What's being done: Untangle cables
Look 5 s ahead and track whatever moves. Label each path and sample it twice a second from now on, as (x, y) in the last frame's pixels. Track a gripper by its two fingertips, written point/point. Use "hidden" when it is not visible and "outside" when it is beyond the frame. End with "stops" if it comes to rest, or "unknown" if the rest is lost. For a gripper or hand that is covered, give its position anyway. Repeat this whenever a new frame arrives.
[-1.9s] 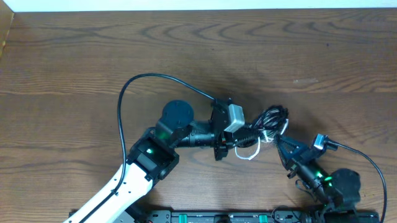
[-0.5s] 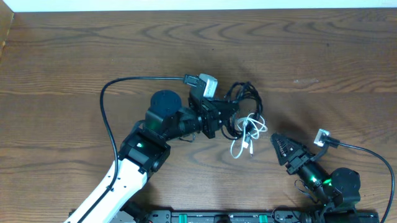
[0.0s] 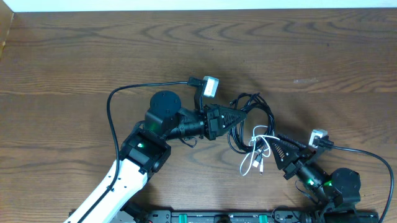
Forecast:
black coiled cable: (252, 121) (248, 139) (227, 132) (206, 126) (200, 125) (224, 114) (233, 116) (242, 116) (254, 128) (255, 129) (236, 121)
white cable: (257, 150) (275, 138) (268, 133) (259, 129) (222, 132) (240, 135) (244, 138) (249, 140) (255, 151) (257, 152) (246, 144)
robot's left gripper: (245, 115)/(246, 116) (232, 131)/(233, 131) (196, 122)/(198, 122) (193, 121)/(194, 120) (182, 119)/(183, 118) (217, 110)/(218, 110) (225, 113)/(226, 114) (234, 113)/(235, 114) (251, 129)/(252, 130) (251, 129)/(252, 130) (230, 119)/(231, 119)
robot's right gripper: (271, 139)/(277, 137) (299, 120)/(299, 120) (320, 119)/(320, 119) (325, 127)/(325, 127) (344, 135)/(344, 135) (325, 127)/(327, 128) (284, 130)/(287, 131) (276, 134)/(275, 139) (274, 139)/(274, 142) (277, 142)/(277, 142) (301, 138)/(301, 138)

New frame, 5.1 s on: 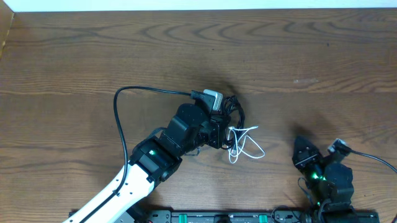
black coiled cable: (231, 119) (242, 120) (253, 130) (256, 137) (241, 126) (248, 118) (261, 119) (261, 125) (227, 115) (194, 103) (190, 102)
white cable: (243, 142) (249, 142) (257, 152) (265, 149) (273, 142) (270, 129) (277, 132) (295, 132) (292, 128) (285, 124) (284, 122)
robot's left gripper: (229, 118)/(230, 118) (239, 118)/(240, 119) (248, 127)/(249, 128) (251, 133)/(252, 134) (237, 122)/(238, 122) (237, 112)/(239, 112) (252, 114)/(253, 114) (255, 119)/(256, 120) (209, 113)/(211, 113) (187, 101)/(188, 101) (184, 100)/(186, 99)
robot's right gripper: (298, 137)/(299, 139) (274, 139)/(278, 148) (276, 139)/(277, 147) (286, 140)/(286, 140) (319, 135)/(323, 141) (279, 137)/(287, 146) (278, 140)/(283, 146) (312, 130)/(312, 130) (361, 117)/(361, 117) outside (385, 63)/(385, 63)

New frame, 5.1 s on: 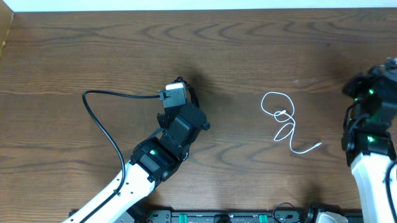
white cable: (284, 122) (284, 122) (284, 122) (284, 121) (284, 121) (284, 120) (277, 110) hidden hidden hidden hidden
robot's right gripper: (370, 71)/(370, 71) (298, 112)/(316, 119) (288, 124)/(312, 137) (299, 119)/(299, 119) (303, 86)/(315, 92) (269, 108)/(290, 127) (286, 98)/(286, 98) outside outside outside outside

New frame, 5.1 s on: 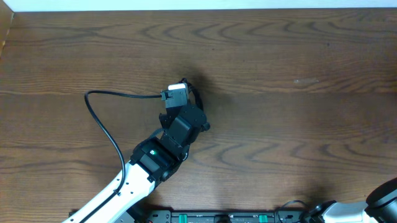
black coiled cable: (192, 103) (197, 104) (225, 107) (244, 112) (256, 117) (256, 120) (251, 120) (248, 117) (247, 109) (247, 107) (250, 104)
robot's left gripper: (188, 101)/(189, 101) (191, 103)/(193, 102) (219, 102)/(221, 102) (241, 107)/(242, 108) (249, 113)/(250, 113) (251, 116)/(252, 117) (250, 114)/(251, 115) (240, 98)/(241, 99) (231, 91)/(232, 91) (237, 95)/(238, 95) (235, 99)/(238, 99)
robot's right gripper: outside (391, 105)/outside (322, 105)/(343, 127) (277, 124)/(293, 130) (276, 121)/(282, 123) (279, 112)/(286, 114) (267, 115)/(284, 110) (269, 114)/(285, 114) (265, 110)/(278, 111) (262, 111)/(270, 111) (263, 107)/(263, 107)

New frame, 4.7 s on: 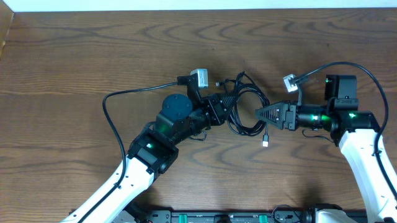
black coiled cable: (248, 107) (251, 102) (251, 101) (251, 101) (251, 95) (251, 86) (253, 98) (254, 115) (248, 127) (246, 120) (242, 116)
robot's left gripper: (237, 95)/(238, 95) (223, 102)/(226, 102) (203, 102)/(215, 100) (224, 110)/(237, 113) (234, 102)/(235, 102) (236, 82)/(237, 82) (232, 93)/(233, 94) (244, 105)/(245, 106) (245, 102)/(246, 104) (238, 94)/(238, 95) (237, 97)/(238, 98)
robot's right gripper: (257, 112)/(261, 111) (268, 105)/(268, 105) (270, 104)/(270, 104) (270, 104)/(270, 104) (268, 104)/(268, 104) (269, 105)/(275, 100) (279, 76)/(280, 76) (268, 84)/(270, 83) (253, 106)/(253, 106) (264, 108)/(264, 108) (263, 107)/(264, 106)

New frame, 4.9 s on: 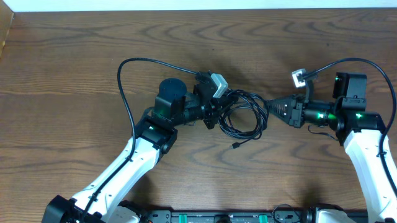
black coiled cable: (244, 115) (237, 121) (228, 115) (243, 112) (240, 115) (235, 118) (235, 119) (243, 116) (252, 110) (263, 108) (251, 108)
robot's left gripper: (237, 97)/(238, 98) (237, 97)/(238, 98) (236, 93)/(237, 95) (239, 95)/(239, 95) (235, 96)/(236, 97) (235, 96)/(235, 97) (236, 98)/(236, 99) (237, 100)/(238, 101) (218, 89)/(229, 98) (210, 92)/(232, 100) (223, 105)/(247, 117)
robot's right gripper: (265, 105)/(267, 104) (251, 115)/(252, 113) (244, 115)/(244, 115) (278, 109)/(279, 109) (260, 101)/(264, 100) (248, 109)/(252, 106) (252, 109)/(252, 109) (266, 104)/(266, 104) (274, 105)/(274, 105) (277, 101)/(277, 101) (263, 102)/(263, 102)

